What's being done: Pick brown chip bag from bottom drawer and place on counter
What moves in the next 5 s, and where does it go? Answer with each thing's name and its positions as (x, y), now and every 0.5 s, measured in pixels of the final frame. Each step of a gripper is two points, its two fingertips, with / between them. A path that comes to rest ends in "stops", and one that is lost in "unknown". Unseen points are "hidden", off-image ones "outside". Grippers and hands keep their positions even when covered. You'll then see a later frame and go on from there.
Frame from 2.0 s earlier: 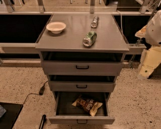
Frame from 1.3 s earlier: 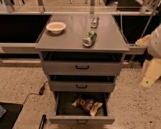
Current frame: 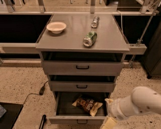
robot gripper with yellow fingers: (105, 100)/(101, 128) (99, 99)/(94, 128) (96, 100)/(90, 128) (86, 99)/(80, 127) (76, 99)/(71, 125) (76, 101)/(72, 125) (79, 103)/(75, 123) (81, 101)/(76, 120) (82, 101)/(76, 120) (85, 100)/(79, 118) (86, 100)/(80, 117)

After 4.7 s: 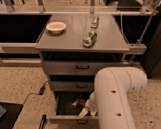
robot gripper with yellow fingers: (86, 100)/(80, 117) (87, 100)/(81, 116) (89, 100)/(83, 117) (91, 101)/(84, 117) (92, 101)/(84, 116) (90, 100)/(84, 115) (90, 100)/(83, 113) (89, 100)/(83, 112) (89, 101)/(84, 110) (88, 103)/(85, 108) (88, 104)/(86, 107)

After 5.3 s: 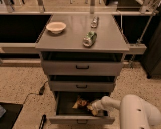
brown chip bag: (87, 105) (87, 103) (87, 101) (90, 101) (90, 100) (91, 93) (94, 81) (92, 80) (91, 75) (82, 50) (80, 40)
robot gripper with yellow fingers: (89, 103)/(87, 107) (91, 101)/(89, 105) (93, 99)/(91, 105) (96, 99)/(94, 105) (95, 98)/(94, 104) (98, 90)/(95, 97) (102, 77)/(99, 85) (101, 75)/(98, 84) (100, 69)/(97, 79) (95, 42)/(92, 55) (94, 31)/(90, 45)

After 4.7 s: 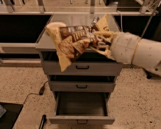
brown chip bag: (78, 42) (80, 39) (85, 34) (91, 27) (93, 22) (96, 27) (100, 33) (104, 37) (105, 38) (106, 38) (107, 36)
green soda can: hidden (90, 39) (90, 39) (90, 39) (90, 39) hidden hidden (95, 32) (98, 31) (99, 31) (100, 30)
robot gripper with yellow fingers: (93, 33)/(89, 47) (94, 31)/(91, 44) (97, 25)/(94, 38) (100, 17)/(98, 29) (101, 12)/(100, 23) (104, 19)/(103, 29) (108, 25)/(106, 35) (112, 30)/(109, 39) (113, 31)/(110, 40) stops

